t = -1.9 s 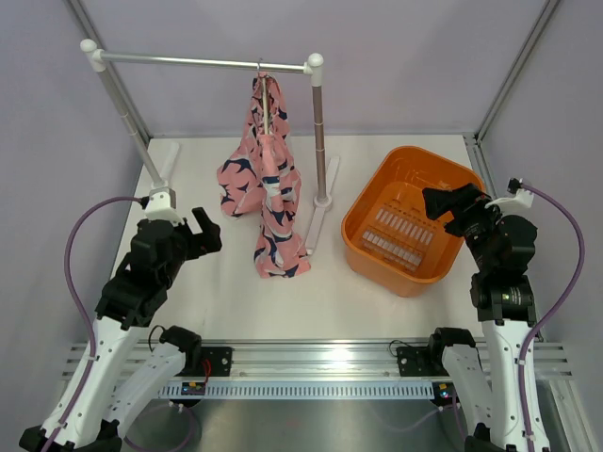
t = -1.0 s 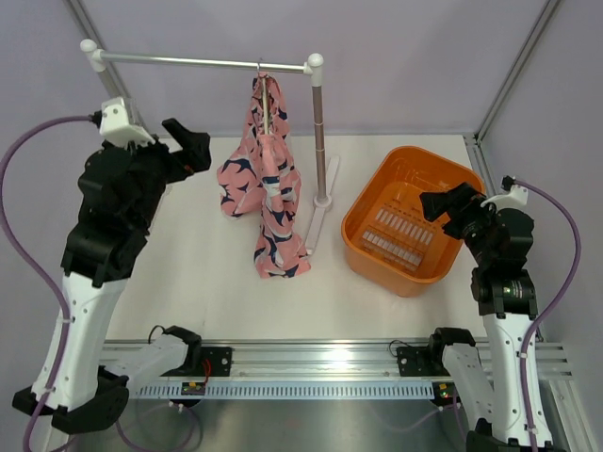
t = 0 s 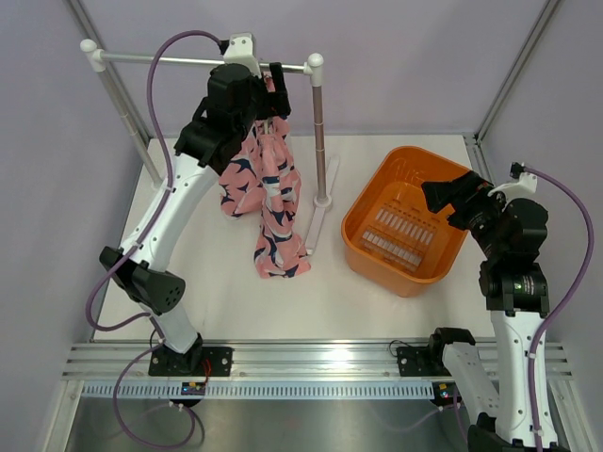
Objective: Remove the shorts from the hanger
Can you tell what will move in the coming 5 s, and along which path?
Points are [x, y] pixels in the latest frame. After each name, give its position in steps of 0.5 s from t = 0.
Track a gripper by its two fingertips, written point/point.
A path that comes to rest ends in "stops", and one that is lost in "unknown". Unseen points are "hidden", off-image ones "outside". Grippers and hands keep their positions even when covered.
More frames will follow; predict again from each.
pink patterned shorts: [266, 184] [266, 184] [270, 176] [274, 171] [269, 163] [257, 188] [254, 230] [255, 257] stops
cream clothes hanger: [265, 107] [265, 107] [267, 107] [265, 107] [256, 101] [245, 125] [250, 176] [259, 212] [261, 219] stops
robot's left gripper: [247, 95]/[284, 92] [249, 98]/[281, 95] [258, 100]/[276, 99] [264, 100]/[266, 100] [254, 94]/[256, 94] [243, 116]/[245, 116] [258, 172]/[259, 172] [268, 209]/[269, 209] stops
robot's right gripper: [425, 183]/[450, 196] [421, 181]/[446, 193] [420, 181]/[445, 194] [422, 183]/[447, 195] [419, 185]/[443, 196] [417, 183]/[441, 194] [371, 195]/[392, 199] [303, 199]/[326, 196] [284, 194]/[307, 191] [285, 198]/[304, 195] [288, 191]/[295, 190]

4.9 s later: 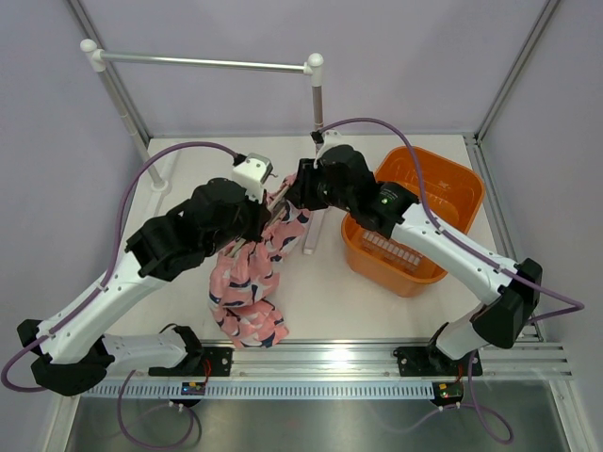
pink patterned shorts: [254, 262] [257, 261] [258, 261] [256, 266] [254, 268] [254, 265] [262, 260] [252, 279] [260, 276] [385, 189] [447, 180]
cream clothes hanger: [259, 218] [263, 216] [265, 216] [262, 222] [261, 224] [263, 219] [258, 198] [266, 190] [254, 153] [240, 167] [239, 179]
robot's left gripper: [269, 214]/[270, 215] [269, 215]/[270, 216] [263, 221]/[264, 222] [259, 225]/[260, 225] [259, 224]/[260, 224] [257, 218]/[258, 218] [248, 210]/[249, 210] [261, 192]/[262, 192] [245, 138]/[247, 138] [229, 156]/[230, 156] [240, 172]/[242, 172]
robot's right gripper: [287, 194]/[297, 193] [300, 183]/[300, 183] [312, 173]/[312, 173] [305, 190]/[305, 190] [297, 201]/[297, 201] [301, 189]/[301, 189] [325, 177]/[325, 177] [276, 219]/[276, 219] [285, 216]/[285, 216] [457, 55]/[457, 55] outside

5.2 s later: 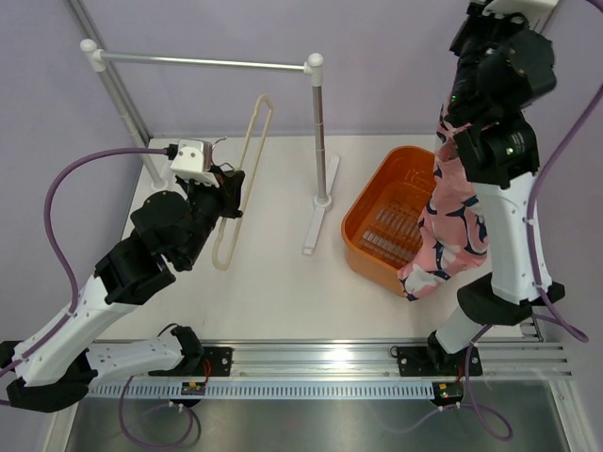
pink patterned shorts: [456, 197] [415, 198] [405, 220] [403, 225] [407, 227] stops
cream clothes hanger: [241, 183] [240, 185] [238, 195] [241, 187] [249, 143] [257, 118] [261, 110] [264, 109] [262, 110] [265, 107] [272, 113]
robot's left gripper: [241, 172]/[242, 172] [240, 174]/[241, 175] [236, 183]/[238, 184] [239, 177]/[240, 178] [252, 125]/[253, 125] [258, 102]/[259, 102] [263, 96]/[264, 96] [262, 102]/[271, 102] [238, 92]/[265, 93] [216, 129]/[248, 130] [199, 181]/[230, 182]
robot's right gripper: outside [440, 90]/[440, 90] [422, 189]/[433, 193] [390, 181]/[420, 190] [387, 167]/[417, 175] [390, 164]/[421, 171] [390, 164]/[421, 170] [387, 167]/[418, 173] [387, 167]/[418, 173] [384, 177]/[415, 181] [390, 183]/[421, 184]

